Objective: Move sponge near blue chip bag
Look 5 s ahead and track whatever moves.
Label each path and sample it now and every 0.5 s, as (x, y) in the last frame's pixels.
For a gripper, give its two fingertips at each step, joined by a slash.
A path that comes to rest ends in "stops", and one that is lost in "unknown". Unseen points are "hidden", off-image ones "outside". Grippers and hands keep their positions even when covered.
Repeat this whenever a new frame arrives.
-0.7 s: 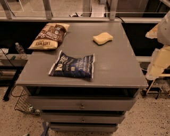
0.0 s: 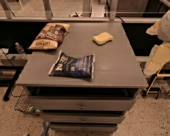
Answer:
robot gripper: (147, 73)/(147, 32) (133, 58)/(140, 24) (120, 42)/(132, 16) (119, 42)/(131, 16) (114, 42)/(127, 18) (109, 42)/(122, 20) (105, 43)/(118, 24) (102, 44)/(116, 28) (99, 44)/(113, 30) (99, 44)/(109, 33) (99, 43)/(105, 35)

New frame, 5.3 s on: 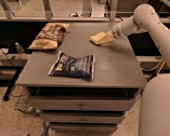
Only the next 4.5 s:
yellow sponge: (100, 38) (98, 37) (95, 32) (90, 32) (86, 39) (85, 43) (83, 44) (83, 46) (86, 50) (86, 50)
robot gripper: (98, 42)/(103, 36) (97, 41)/(101, 35) (96, 35)/(99, 30) (93, 36)/(94, 28) (91, 42)/(91, 33) (90, 46)/(90, 36) (89, 45)/(89, 36) (90, 45)/(88, 35) (93, 49)/(90, 31) (95, 50)/(92, 31)

